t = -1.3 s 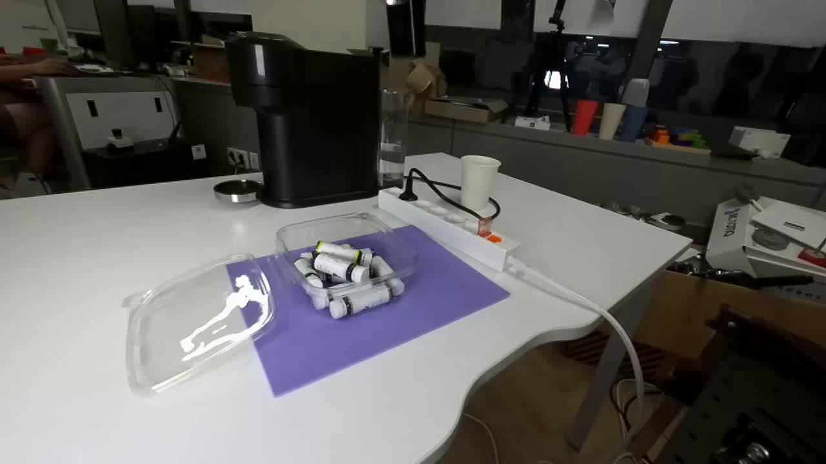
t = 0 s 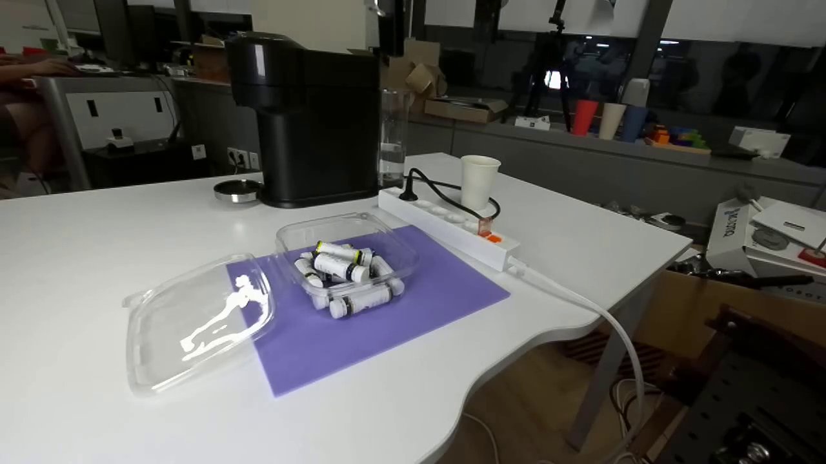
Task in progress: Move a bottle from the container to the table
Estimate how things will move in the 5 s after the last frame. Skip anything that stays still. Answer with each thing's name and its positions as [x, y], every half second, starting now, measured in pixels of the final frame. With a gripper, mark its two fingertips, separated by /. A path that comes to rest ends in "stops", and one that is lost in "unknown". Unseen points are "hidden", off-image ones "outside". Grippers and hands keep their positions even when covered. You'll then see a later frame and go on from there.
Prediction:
small white bottle with dark band: [341, 268] [341, 268] [341, 268] [341, 268] [341, 268] [341, 268] [341, 268] [340, 268] [337, 253] [352, 230] [397, 216]
gripper: [477, 41]/[396, 52] [426, 90]/[370, 105] [357, 137]/[312, 155] [353, 174]/[307, 197] [355, 184]/[311, 208] [362, 221]/[320, 248] [362, 249]/[330, 272] [352, 266]/[340, 275] [347, 259]/[336, 267] [360, 224]/[347, 232] [414, 213]/[402, 219]

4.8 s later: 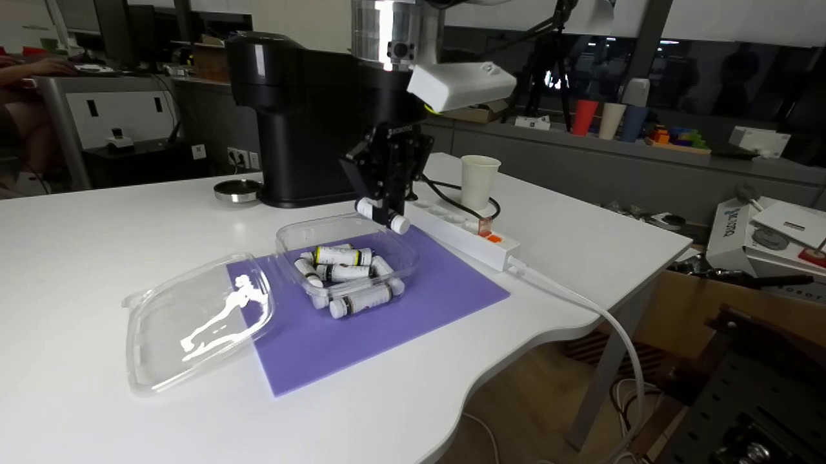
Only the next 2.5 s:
small white bottle with dark band: [382, 215] [418, 220] [439, 250] [438, 258] [438, 266] [438, 272]
gripper: [394, 213]/[381, 220] [432, 220]/[420, 225] [449, 248]/[437, 253] [449, 263]/[436, 267] [459, 256]/[426, 268] [462, 227]/[416, 242]

